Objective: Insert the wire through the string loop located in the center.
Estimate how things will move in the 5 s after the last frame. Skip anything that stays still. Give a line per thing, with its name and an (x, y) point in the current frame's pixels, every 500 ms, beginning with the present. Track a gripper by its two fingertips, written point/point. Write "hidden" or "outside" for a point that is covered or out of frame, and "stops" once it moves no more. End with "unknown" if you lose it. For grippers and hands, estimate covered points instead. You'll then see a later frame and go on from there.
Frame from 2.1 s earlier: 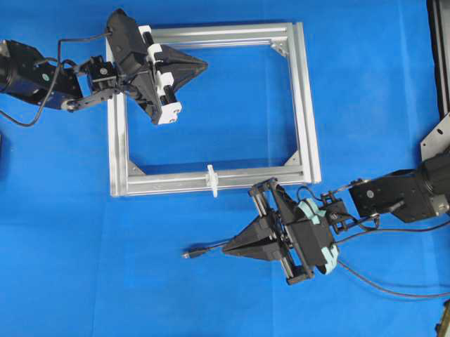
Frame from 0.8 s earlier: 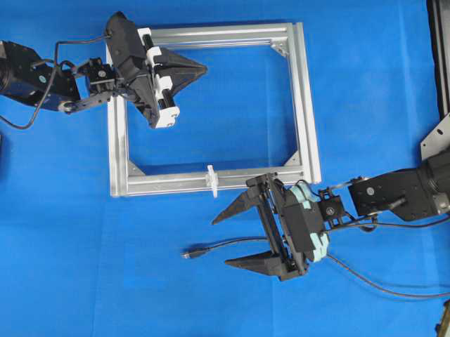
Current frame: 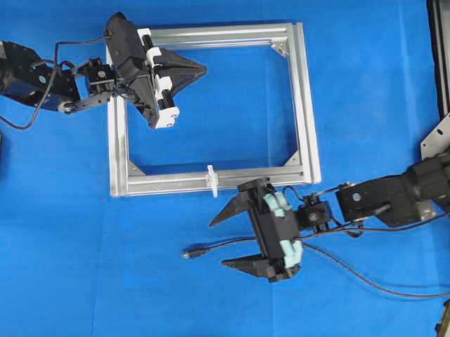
black wire with USB plug: (321, 254) (321, 254) (321, 253) (322, 250) (323, 248) (324, 246) (324, 246) (324, 246) (333, 242) (348, 233) (352, 217)
robot's right gripper: (223, 271)/(210, 221) (219, 266)/(211, 220) (214, 250)/(212, 239) (213, 245)/(213, 244) (218, 246)/(218, 244) (220, 245)/(220, 244) (221, 245)/(221, 244) (221, 245)/(221, 244) (227, 243)/(227, 242) (269, 231)/(268, 229) (269, 219)/(269, 218)

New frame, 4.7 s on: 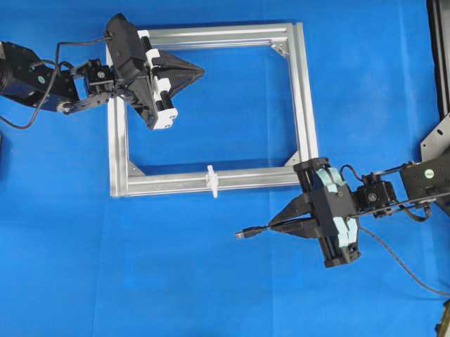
black wire with USB plug: (354, 229) (351, 208) (348, 196) (348, 195) (348, 195) (348, 195) (348, 195) (342, 197) (332, 201) (322, 204) (321, 205)
robot's left gripper: (201, 74)/(202, 77) (201, 74)/(202, 77) (201, 75)/(202, 77) (201, 75)/(202, 77) (201, 74)/(202, 77) (201, 75)/(202, 77) (201, 74)/(202, 77) (201, 75)/(202, 77) (201, 75)/(202, 78) (198, 76)/(199, 78) (193, 136)/(194, 139)
robot's right gripper: (272, 230)/(272, 228) (264, 197)/(264, 195) (262, 179)/(262, 178) (262, 179)/(262, 178) (262, 179)/(262, 178) (262, 179)/(262, 178) (262, 179)/(262, 178) (252, 181)/(252, 180) (221, 184)/(221, 183) (217, 185)/(217, 183) (217, 184)/(217, 183)

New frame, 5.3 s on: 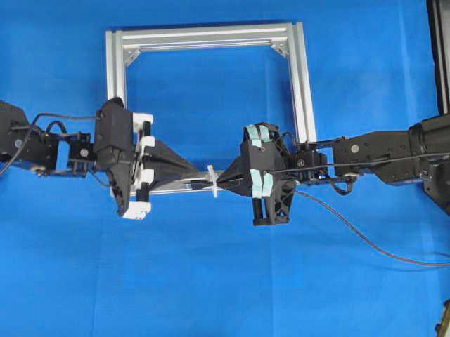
black wire with USB plug: (321, 205) (321, 205) (321, 205) (321, 205) (321, 205) (321, 205) (321, 205) (321, 205) (321, 205) (318, 206) (310, 208)
robot's left gripper: (191, 173)/(191, 176) (191, 171)/(190, 191) (194, 169)/(190, 216) (196, 173)/(194, 218) (198, 173)/(196, 218) (197, 173)/(196, 218) (197, 173)/(196, 218) (197, 186)/(197, 200) (197, 187)/(197, 194) (197, 188)/(196, 194) (184, 186)/(184, 193)
robot's right gripper: (217, 185)/(217, 183) (217, 185)/(217, 183) (217, 184)/(217, 183) (217, 184)/(217, 183) (217, 185)/(217, 183) (217, 185)/(217, 183) (217, 185)/(217, 183) (217, 185)/(217, 183) (217, 185)/(217, 184) (217, 206)/(218, 162) (218, 209)/(219, 161)

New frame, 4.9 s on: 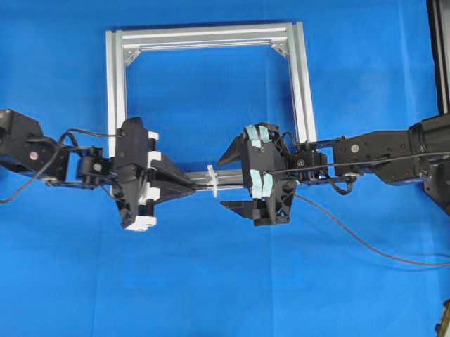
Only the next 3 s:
black wire with USB plug: (314, 206) (282, 222) (263, 225) (266, 227) stops
robot's left gripper: (189, 186)/(188, 193) (131, 178)/(130, 185) (89, 174)/(88, 181) (87, 170)/(86, 177) (90, 154)/(85, 195) (91, 148)/(86, 192) (84, 136)/(80, 181)
robot's right gripper: (218, 209)/(218, 161) (219, 208)/(219, 161) (219, 209)/(220, 161) (220, 209)/(220, 161) (221, 209)/(221, 161) (224, 206)/(224, 157) (228, 204)/(227, 152)

